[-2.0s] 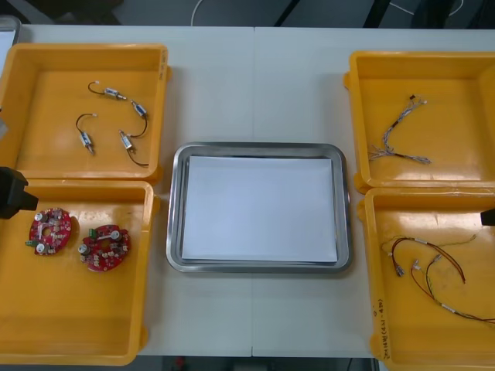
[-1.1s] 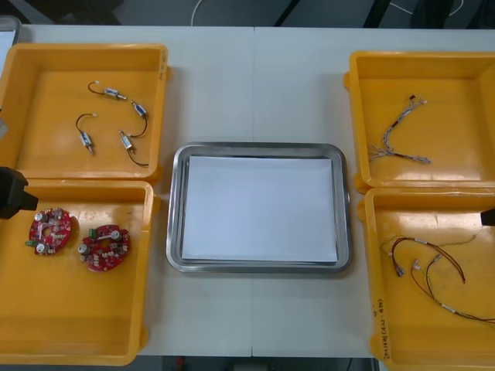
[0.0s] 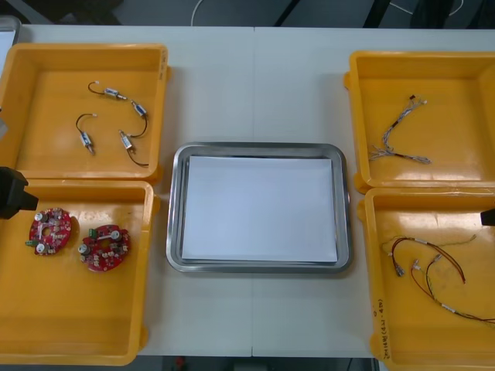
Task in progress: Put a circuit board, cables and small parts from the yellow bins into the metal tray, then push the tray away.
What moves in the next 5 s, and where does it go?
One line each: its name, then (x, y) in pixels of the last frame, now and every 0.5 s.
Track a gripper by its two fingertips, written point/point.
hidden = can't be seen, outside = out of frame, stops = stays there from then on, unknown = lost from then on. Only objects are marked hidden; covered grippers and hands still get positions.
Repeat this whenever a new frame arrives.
robot's left gripper: (33, 206)/(3, 205) (33, 206)/(3, 205) (33, 206)/(3, 205) (33, 209)/(3, 208) (33, 209)/(3, 208) (33, 209)/(3, 208) (33, 209)/(3, 208) (31, 225)/(0, 225) (34, 228)/(6, 231) (37, 235)/(11, 240) (43, 236)/(19, 244)
robot's right gripper: (482, 220)/outside (482, 220)/outside (482, 220)/outside (482, 220)/outside (482, 220)/outside (482, 220)/outside (482, 220)/outside (486, 235)/outside (490, 266)/outside (492, 300)/outside (489, 298)/outside

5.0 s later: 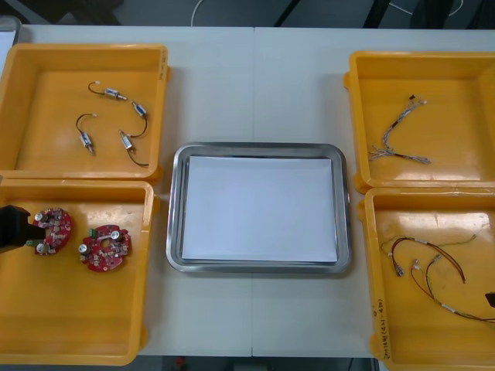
red round circuit board: (50, 231) (50, 231) (50, 231) (50, 231) (50, 231) (50, 231) (49, 233) (40, 230) (46, 226) (112, 217) (175, 215)
red, yellow and black cable: (450, 303) (450, 303) (450, 303) (450, 303) (450, 303) (450, 303) (452, 300) (475, 278) (493, 250) (493, 195) (493, 183)
robot's left gripper: (43, 236)/(19, 244) (48, 244)/(25, 252) (54, 245)/(32, 253) (54, 248)/(32, 257) (54, 246)/(34, 254) (47, 249)/(41, 252) (44, 252)/(38, 254) (28, 246)/(21, 248) (19, 244)/(11, 244) (96, 236)/(89, 234) (162, 234)/(155, 231)
robot's right gripper: (489, 298)/outside (470, 301)/(493, 288) (451, 305)/(472, 291) (448, 316)/(466, 300) (442, 316)/(460, 300) (443, 315)/(457, 302) (449, 309)/(449, 309) (472, 303)/(473, 302) outside outside outside

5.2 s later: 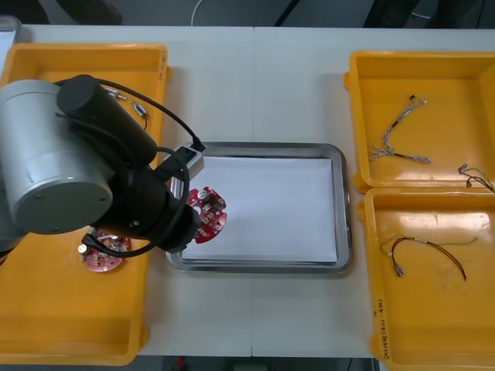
red round circuit board: (200, 216) (221, 223) (221, 229) stops
red, yellow and black cable: (492, 190) (481, 205) (475, 207) (469, 207) (460, 206) (445, 203) (401, 195) (346, 181) (323, 201) (300, 221) (288, 217)
robot's left gripper: (185, 233)/(179, 230) (213, 241)/(207, 238) (212, 246)/(206, 243) (209, 245)/(204, 242) (218, 247)/(197, 235) (203, 231)/(180, 221) (172, 181)/(146, 175) (134, 151)/(107, 153) (104, 132)/(78, 139) (94, 129)/(69, 138) (94, 127)/(71, 137)
robot's right gripper: outside (484, 216)/(485, 215) (478, 215)/(478, 214) (477, 215)/(477, 214) (474, 216)/(475, 216) (452, 208)/(453, 207) (403, 197)/(403, 196) (345, 181)/(345, 180) (304, 185)/(304, 185) (298, 222)/(298, 222) (281, 215)/(281, 214)

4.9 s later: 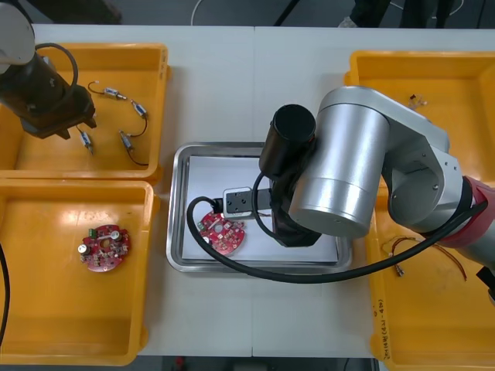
small silver solenoid with wire: (85, 136) (85, 136) (85, 136) (85, 136) (79, 135) (72, 129) (86, 122) (125, 129) (169, 151) (200, 166) (207, 176)
robot's left gripper: (93, 127)/(71, 137) (97, 137)/(75, 147) (97, 142)/(76, 151) (94, 140)/(87, 143) (91, 141)/(83, 144) (78, 133)/(70, 135) (92, 125)/(82, 126) (140, 130)/(131, 130) (177, 153)/(168, 153) (209, 168)/(201, 168) (214, 181)/(206, 180)
robot's right gripper: (283, 215)/(283, 215) (278, 227)/(278, 227) (288, 231)/(288, 230) (290, 243)/(289, 228) (291, 251)/(289, 226) (298, 237)/(298, 211) (295, 195)/(300, 166) (327, 160)/(338, 133) (383, 129)/(402, 105) (424, 120)/(448, 101) (431, 127)/(453, 111)

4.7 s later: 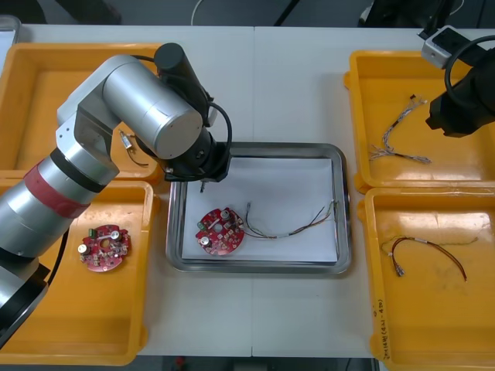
small silver solenoid with wire: (207, 172) (207, 179) stops
robot's left gripper: (213, 174)/(205, 174) (213, 182)/(206, 181) (210, 183)/(202, 182) (217, 184)/(194, 181) (207, 174)/(182, 172) (161, 149)/(134, 153) (112, 120)/(85, 128) (109, 92)/(85, 101) (109, 85)/(86, 95) (117, 87)/(95, 94) (121, 86)/(100, 93)
robot's right gripper: (430, 124)/(455, 106) (431, 131)/(453, 115) (437, 134)/(456, 118) (437, 139)/(454, 122) (428, 137)/(444, 122) (418, 142)/(431, 125) (415, 139)/(423, 120) (409, 157)/(417, 138) (401, 166)/(410, 148) (400, 170)/(409, 152) (398, 169)/(407, 150)

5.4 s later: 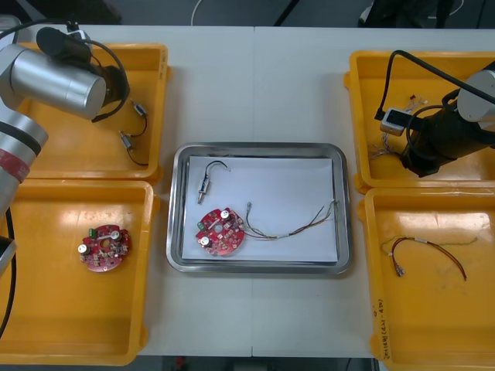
small silver solenoid with wire: hidden hidden hidden hidden hidden hidden (98, 93) (103, 102) (105, 109) stops
gray twisted wire harness: (398, 155) (407, 154) (425, 142) (424, 117) (398, 105) (352, 114) (312, 142) (294, 177) (289, 187) (288, 193) (288, 196)
robot's left gripper: (122, 87)/(101, 94) (120, 84)/(100, 90) (121, 90)/(101, 95) (115, 91)/(108, 93) (116, 96)/(109, 98) (106, 93)/(99, 96) (106, 91)/(98, 94) (112, 104)/(104, 107) (113, 110)/(105, 112) stops
robot's right gripper: (402, 160)/(402, 160) (413, 163)/(413, 163) (441, 159)/(442, 158) (443, 121)/(443, 121) (413, 105)/(413, 105) (369, 109)/(369, 109) (316, 138)/(316, 137) (306, 176)/(306, 175) (303, 179)/(303, 178) (303, 190)/(303, 185) (305, 200)/(306, 177)

